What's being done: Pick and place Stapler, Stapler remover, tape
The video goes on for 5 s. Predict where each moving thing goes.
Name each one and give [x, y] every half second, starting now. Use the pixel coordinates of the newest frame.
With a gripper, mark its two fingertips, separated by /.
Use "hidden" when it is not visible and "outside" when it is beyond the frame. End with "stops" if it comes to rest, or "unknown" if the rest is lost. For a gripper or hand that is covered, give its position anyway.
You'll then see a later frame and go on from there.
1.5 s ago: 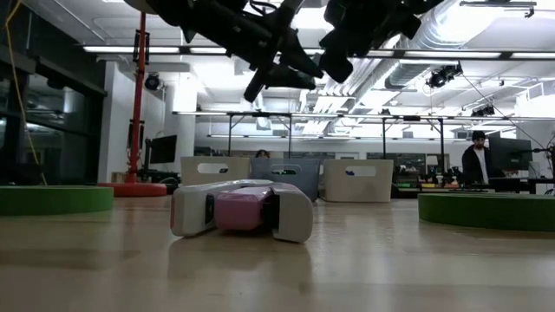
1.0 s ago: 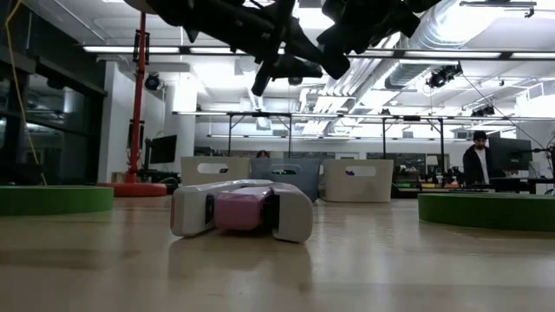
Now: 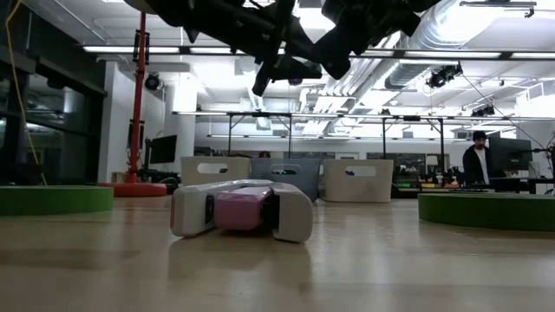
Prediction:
small dark staple remover: [316, 65] [326, 87] [336, 108] [346, 134] [352, 169] hidden hidden hidden hidden hidden hidden
robot's left gripper: [322, 74]/[329, 62] [315, 83]/[323, 69] [274, 89]/[282, 69] [228, 59]/[234, 43] [206, 56]/[211, 39] [194, 55]/[198, 38] [185, 56]/[187, 40] stops
robot's right gripper: [313, 51]/[310, 58] [313, 62]/[311, 68] [320, 85]/[320, 89] [339, 128]/[342, 130] [344, 168]/[350, 170] [341, 171]/[352, 173] [347, 161]/[360, 165] [381, 120]/[394, 126] [422, 106]/[439, 111] [472, 156]/[495, 160] [507, 197]/[539, 202]

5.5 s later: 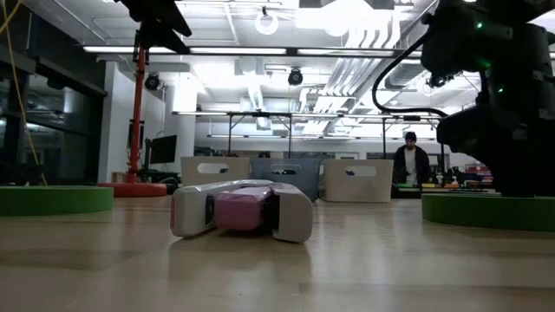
green tape roll: [498, 211] [508, 208] [442, 153] [375, 98] [309, 42] [303, 19] [298, 1] [286, 4] [279, 6] stops
robot's left gripper: [188, 54]/[191, 37] [187, 55]/[189, 38] [190, 53]/[192, 36] [201, 43]/[204, 26] [225, 5]/outside outside outside outside outside outside outside
robot's right gripper: [530, 229]/outside [549, 235]/outside [477, 193]/[487, 193] [392, 128]/[398, 129] [318, 58]/[322, 61] [296, 20]/[298, 24] outside/[293, 4] [282, 8]/[283, 13] [277, 15]/[278, 20] [277, 20]/[279, 24] [277, 19]/[279, 25]

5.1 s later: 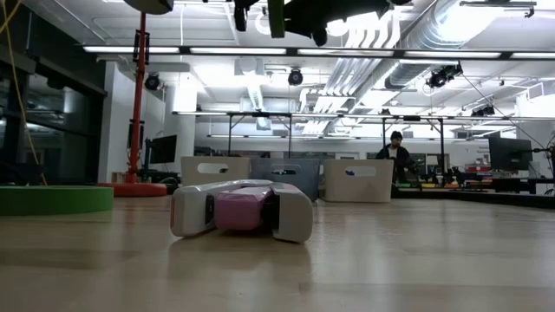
green tape roll: [277, 8] [249, 60] [221, 113] [219, 149] [220, 169] hidden hidden hidden hidden hidden hidden
robot's left gripper: outside [268, 44]/[272, 37] [234, 108]/[240, 104] [241, 147]/[248, 143] [240, 169]/[247, 166] [235, 172]/[252, 164] [233, 158]/[250, 147] [202, 134]/[221, 124] [162, 128]/[183, 122] [131, 115]/[149, 106] [48, 81]/[52, 57]
robot's right gripper: [277, 18]/[280, 27] [291, 20]/[296, 32] [320, 47]/[328, 56] [323, 52]/[331, 61] [325, 56]/[333, 64] stops

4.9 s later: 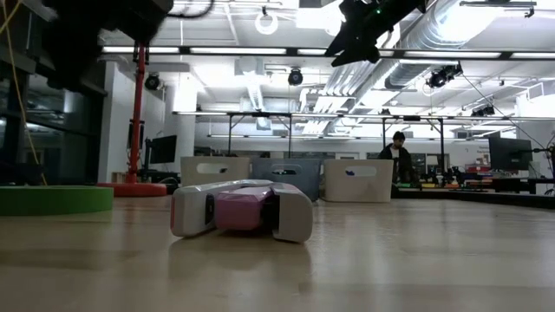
red tape roll: hidden hidden hidden hidden hidden hidden [2, 104] [147, 46] [213, 26] [250, 18] [280, 11]
robot's left gripper: [69, 90]/[77, 70] outside outside outside outside outside outside [147, 83]/[152, 76] [224, 51]/[231, 48] [254, 27]/[260, 25] [266, 21]/[271, 19]
robot's right gripper: [326, 57]/[332, 65] [324, 53]/[330, 63] [328, 57]/[332, 68] [323, 53]/[327, 63] [323, 53]/[326, 63] [323, 53]/[326, 62] [324, 54]/[327, 63] [327, 57]/[329, 65] [327, 35]/[322, 48] outside/[315, 11] outside/[301, 13]

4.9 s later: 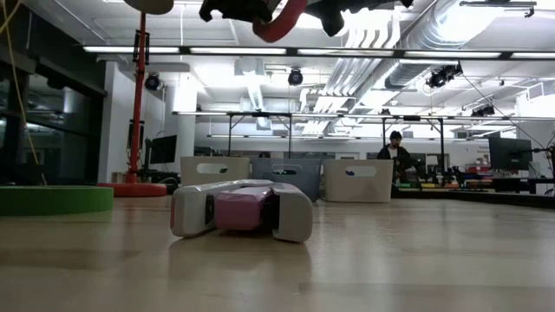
red tape roll: [280, 11] [282, 11] [283, 10] [282, 18] [281, 31] [279, 44] [275, 40] [272, 33] [272, 32] [264, 41] [243, 73]
robot's left gripper: [265, 22]/[270, 19] [269, 22]/[274, 20] [273, 18]/[277, 15] [270, 19]/[281, 12] [242, 16]/[256, 10] [209, 21]/[223, 14] [228, 31]/[241, 22] [255, 45]/[270, 38] [259, 42]/[263, 41] [256, 45]/[260, 43] [223, 87]/[228, 85]
robot's right gripper: outside/[304, 11] outside/[285, 0] outside/[286, 1] outside/[287, 5] [290, 15]/[289, 21] [280, 35]/[280, 41] [273, 24]/[271, 30] [272, 14]/[270, 21] [273, 10]/[270, 17] outside/[273, 22] [305, 35]/[307, 51]

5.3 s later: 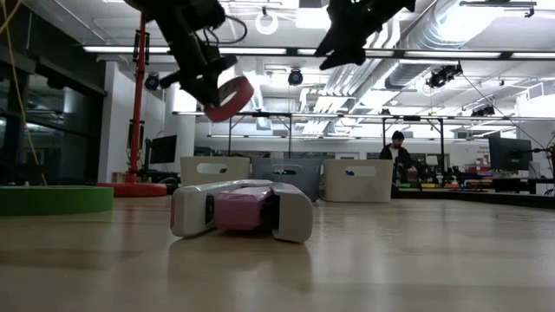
red tape roll: [229, 99] [228, 137] [223, 159] [223, 159] hidden hidden hidden hidden hidden hidden hidden
robot's left gripper: [212, 109]/[217, 108] [208, 145]/[214, 144] [198, 166]/[204, 166] [196, 166]/[203, 166] [192, 166]/[205, 167] [190, 138]/[201, 139] [155, 115]/[164, 115] [120, 116]/[127, 116] [95, 140]/[98, 141] [72, 162]/[71, 159] [49, 193]/[46, 194]
robot's right gripper: [315, 55]/[320, 67] [322, 67]/[330, 77] [323, 68]/[330, 77] [323, 68]/[331, 78] [323, 68]/[331, 78] [326, 70]/[333, 80] stops

